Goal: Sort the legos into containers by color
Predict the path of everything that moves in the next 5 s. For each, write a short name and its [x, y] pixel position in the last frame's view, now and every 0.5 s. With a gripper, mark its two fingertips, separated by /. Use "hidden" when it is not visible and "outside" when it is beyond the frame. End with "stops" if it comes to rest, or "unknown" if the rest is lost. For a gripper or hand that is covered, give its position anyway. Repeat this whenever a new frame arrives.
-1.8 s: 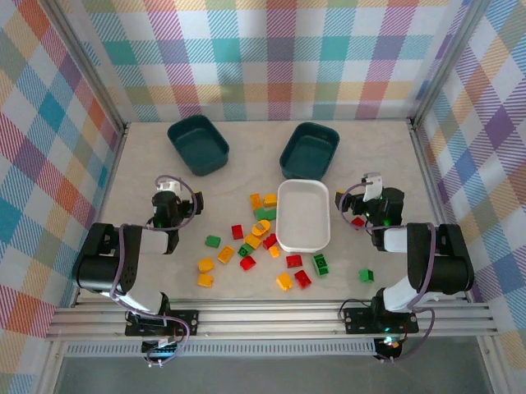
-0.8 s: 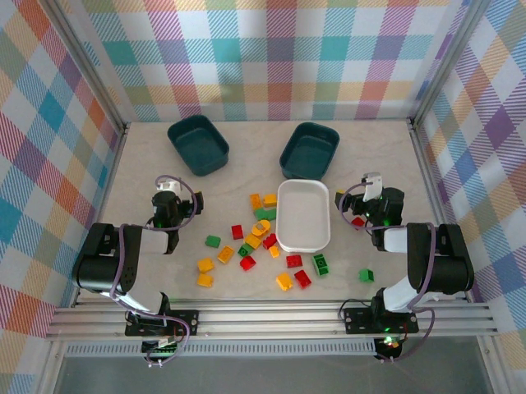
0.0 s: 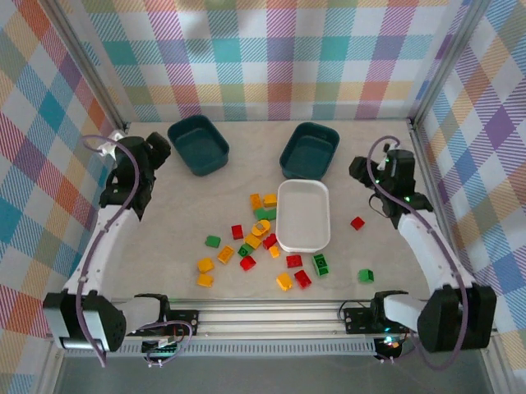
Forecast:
dark teal bin: [198, 145] [198, 145] [198, 147] [199, 150] [200, 154] [200, 157] [201, 160] [202, 162] [204, 163] [215, 163] [216, 163]
white bin: [303, 216] [303, 216] [303, 214] [304, 211] [304, 209] [279, 183] [255, 157] [252, 155] [254, 159] [263, 159] [265, 159]
robot's left gripper: [132, 163]/[155, 141] [171, 179]/[188, 166] [177, 173]/[192, 164] [178, 175]/[190, 168] [181, 177]/[185, 175] [181, 185]/[183, 184] [182, 185]/[183, 184] [179, 187]/[181, 186] [183, 185]/[184, 184] [194, 184]/[196, 183] [190, 184]/[198, 183]
robot's right gripper: [356, 162]/[373, 171] [318, 210]/[334, 213] [322, 219]/[328, 220] [326, 218]/[328, 218] [328, 210]/[329, 210] [292, 152]/[294, 152] [273, 152]/[274, 152] [272, 152]/[273, 152] [274, 147]/[287, 147] [329, 154]/[344, 157] [331, 164]/[333, 164]

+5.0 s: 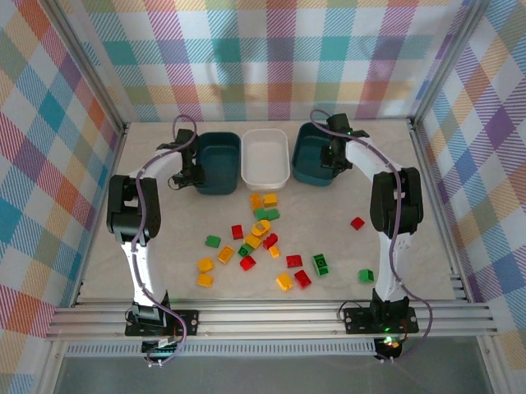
red lego brick: [358, 223] [358, 223] [358, 223] [358, 223] [358, 223] [358, 223] [358, 223] [358, 222] [358, 220] hidden [321, 164]
robot's left gripper: [190, 184]/[198, 183] [191, 175]/[202, 172] [189, 182]/[209, 174] [195, 204]/[215, 194] [198, 203]/[218, 195] [200, 199]/[221, 191] [219, 209]/[240, 203] [228, 227]/[252, 223] [226, 226]/[251, 222] [205, 225]/[231, 214] [207, 225]/[232, 213]
robot's right gripper: [330, 164]/[333, 164] [334, 171]/[335, 171] [342, 159]/[358, 160] [344, 169]/[347, 169] [341, 168]/[343, 169] [332, 166]/[342, 168] [357, 180]/[378, 189] [348, 221]/[363, 228] [355, 223]/[363, 226] [336, 164]/[344, 167] [319, 156]/[332, 160]

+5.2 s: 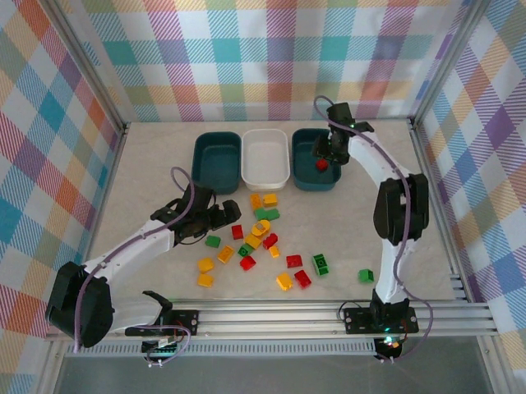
long green lego brick: [321, 264] [321, 264] [321, 264] [321, 264] [310, 243] [285, 190] [270, 160] stops
robot's left gripper: [209, 224]/[234, 213] [214, 223]/[238, 211] [214, 228]/[238, 216] [217, 226]/[241, 215] [217, 224]/[241, 213] [198, 216]/[219, 199] [210, 224]/[232, 210] [195, 234]/[219, 220] [190, 270]/[213, 258] [197, 268]/[211, 259] [196, 241]/[207, 235]
robot's right gripper: [318, 153]/[332, 157] [355, 217]/[374, 228] [317, 243]/[338, 248] [309, 260]/[330, 257] [318, 260]/[326, 258] [282, 175]/[290, 175] [261, 154]/[271, 152] [267, 161]/[283, 158] [287, 199]/[304, 197] [293, 202]/[310, 200] [298, 201]/[315, 199]

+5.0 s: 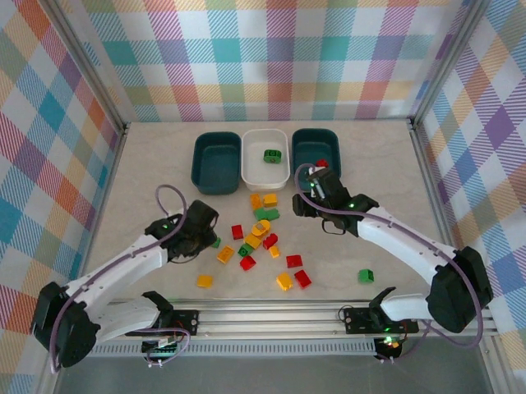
small green lego brick: [366, 276] [366, 276] [366, 276] [366, 276] [366, 276] hidden hidden [367, 276] [365, 263] [358, 231] hidden
robot's left gripper: [196, 242]/[207, 236] [205, 169]/[214, 162] [215, 162]/[228, 152] [209, 181]/[229, 167] [220, 211]/[242, 198] [218, 204]/[240, 191] [218, 205]/[240, 192] [218, 207]/[240, 194] [218, 206]/[241, 193] [212, 203]/[233, 189] [210, 208]/[230, 193]
robot's right gripper: [297, 201]/[314, 199] [310, 200]/[327, 200] [323, 201]/[342, 202] [342, 215]/[367, 224] [362, 250]/[380, 268] [360, 274]/[370, 292] [360, 270]/[369, 289] [365, 270]/[371, 286] [366, 272]/[371, 281] [349, 224]/[355, 231] [284, 161]/[292, 164]

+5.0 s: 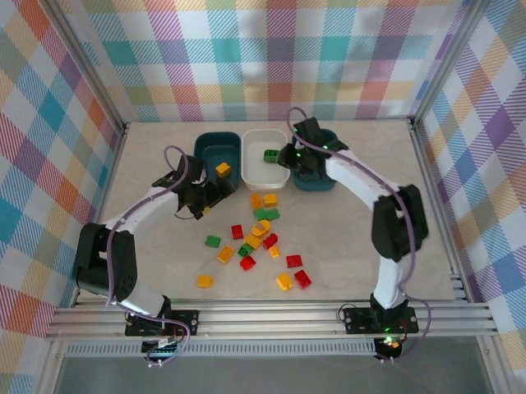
red lego brick: [302, 279] [302, 279] [302, 279] hidden hidden hidden hidden hidden hidden [310, 171] [310, 171]
robot's left gripper: [210, 208]/[230, 193] [211, 221]/[234, 207] [224, 231]/[247, 220] [223, 235]/[246, 224] [221, 234]/[244, 223] [220, 234]/[243, 222] [218, 234]/[242, 223] [227, 217]/[253, 208] [229, 224]/[253, 216] [221, 234]/[245, 229] [207, 233]/[232, 225]
robot's right gripper: [283, 160]/[291, 163] [262, 155]/[277, 157] [286, 216]/[301, 212] [300, 282]/[317, 272] [299, 285]/[315, 277] [300, 284]/[313, 278] [302, 268]/[311, 265] [316, 170]/[324, 171] [310, 159]/[326, 160] [300, 189]/[316, 189] [274, 256]/[288, 248]

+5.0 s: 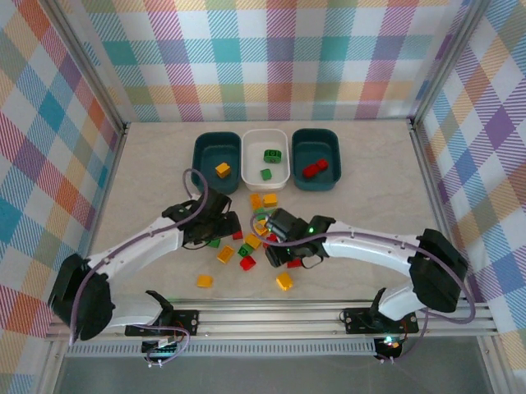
yellow lego brick: [284, 282] hidden hidden hidden hidden [226, 182] stops
red lego brick: [237, 231] [237, 231] [237, 231] [237, 231] [237, 231] [237, 231] hidden hidden hidden hidden [321, 175]
robot's left gripper: [208, 233]/[233, 225] [195, 238]/[220, 228] [188, 240]/[215, 227] [187, 251]/[207, 230] [191, 251]/[209, 231] [190, 252]/[209, 232] [180, 250]/[200, 229] [179, 252]/[198, 231] [181, 252]/[201, 231] [211, 240]/[235, 229] [204, 244]/[222, 220]
robot's right gripper: [274, 255]/[288, 247] [278, 290]/[291, 279] [275, 275]/[281, 270] [230, 188]/[238, 184] [223, 171]/[230, 167] [230, 178]/[244, 172] [226, 234]/[242, 226] [229, 232]/[243, 226] [236, 222]/[243, 219] [319, 157]/[326, 158] [313, 159]/[329, 162]

